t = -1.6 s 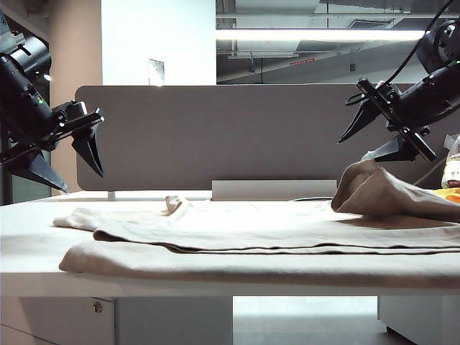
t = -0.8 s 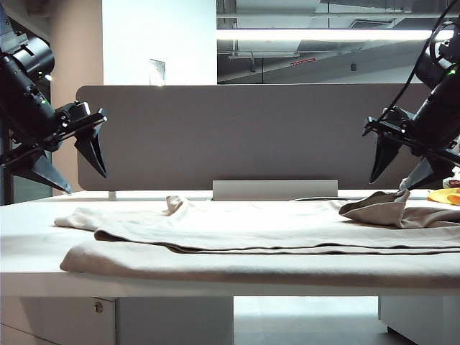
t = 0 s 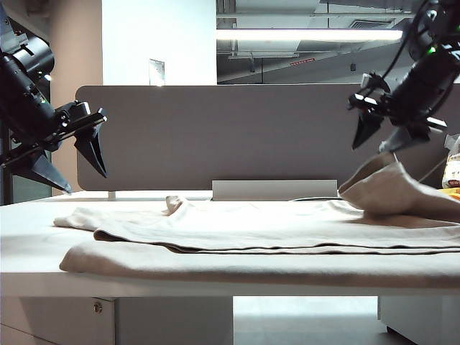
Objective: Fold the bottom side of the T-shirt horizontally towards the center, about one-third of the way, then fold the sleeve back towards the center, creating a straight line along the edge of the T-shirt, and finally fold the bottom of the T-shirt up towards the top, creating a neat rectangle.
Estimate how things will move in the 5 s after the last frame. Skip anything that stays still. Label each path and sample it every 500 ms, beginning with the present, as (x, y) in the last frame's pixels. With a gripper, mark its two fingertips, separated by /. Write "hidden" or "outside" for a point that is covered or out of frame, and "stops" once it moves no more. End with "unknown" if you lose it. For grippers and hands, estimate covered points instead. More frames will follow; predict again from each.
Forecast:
robot's left gripper: (70, 190)/(105, 176) (71, 190)/(105, 176) (71, 190)/(105, 177) (72, 190)/(106, 176) (64, 191)/(109, 174) (64, 194)/(109, 176) (64, 192)/(110, 174) (64, 192)/(110, 175) (61, 202)/(106, 187) (55, 205)/(100, 190) (59, 207)/(102, 193)
robot's right gripper: (350, 148)/(376, 155) (336, 132)/(361, 137) (337, 127)/(361, 132) (343, 119)/(362, 123) (350, 124)/(370, 126) (344, 128)/(365, 133) (362, 139)/(372, 139) (341, 132)/(346, 133) stops

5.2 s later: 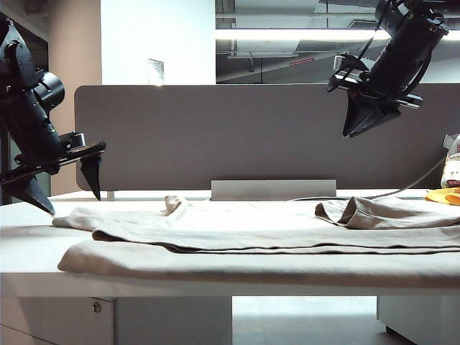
robot's left gripper: (52, 212)/(97, 199) (43, 215)/(88, 202) (54, 224)/(86, 214) (76, 223)/(82, 221) (104, 216)/(105, 215) (137, 177)/(138, 177) (177, 173)/(179, 172) (198, 173)/(200, 172) (210, 172)/(227, 163) (192, 181)/(229, 164) (169, 187)/(204, 172)
robot's right gripper: (342, 134)/(349, 136) (342, 135)/(349, 136) (343, 134)/(349, 136) (343, 135)/(349, 136) (343, 135)/(349, 136) (344, 137)/(350, 138) (344, 138)/(351, 139) (343, 139)/(354, 141) (340, 138)/(358, 142) (346, 144)/(364, 148) (399, 136)/(420, 142)

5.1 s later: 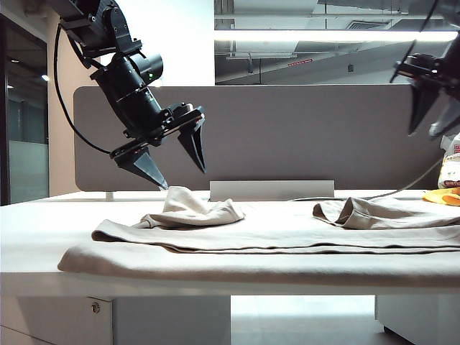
robot's left gripper: (167, 187)/(204, 172) (142, 128)/(174, 120) (118, 52)/(145, 45) (75, 28)/(105, 17) (72, 54)/(104, 39) (85, 164)/(124, 154) (82, 225)/(139, 206) (67, 234)/(127, 217) (57, 253)/(118, 236) (65, 266)/(122, 249) (79, 261)/(107, 253)
robot's right gripper: (410, 134)/(431, 140) (427, 115)/(448, 123) (437, 43)/(454, 51) outside outside outside outside outside outside outside outside

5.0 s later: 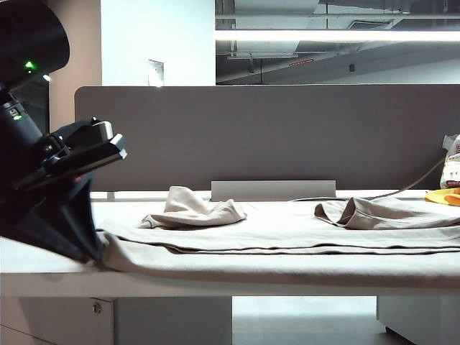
beige T-shirt: (284, 237) (284, 237) (286, 236) (288, 233) (292, 223) (295, 203) (295, 200) (296, 191) (298, 196) (298, 195) (293, 204)
robot's left gripper: (83, 260)/(104, 254) (96, 253)/(98, 253) (101, 248)/(103, 247) (111, 235)/(113, 234) (119, 185)/(120, 185) (114, 148)/(115, 148) (127, 156)/(129, 155) (139, 140)/(140, 140) (144, 153)/(144, 152) (150, 157)/(151, 157) (150, 173)/(151, 173)
robot's right gripper: outside outside outside outside outside outside (456, 151)/(459, 153) (425, 136)/(427, 138) (417, 150)/(419, 152) (408, 153)/(410, 154) (405, 167)/(407, 168)

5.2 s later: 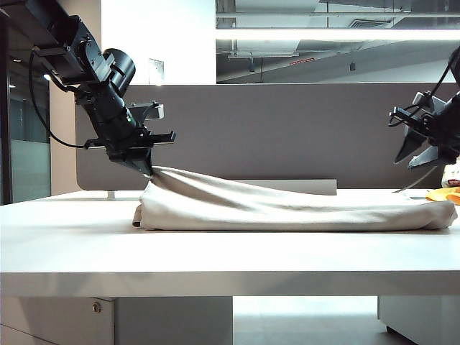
robot's left gripper: (149, 172)/(150, 172) (120, 169)/(157, 172) (121, 100)/(128, 100) (111, 50)/(117, 49) (72, 32)/(80, 31) (44, 61)/(54, 59) (26, 124)/(34, 124) outside outside outside outside
robot's right gripper: (397, 162)/(409, 168) (396, 158)/(405, 163) (406, 128)/(408, 129) (405, 84)/(407, 85) (406, 62)/(408, 63) (455, 100)/(458, 101) outside outside outside outside outside

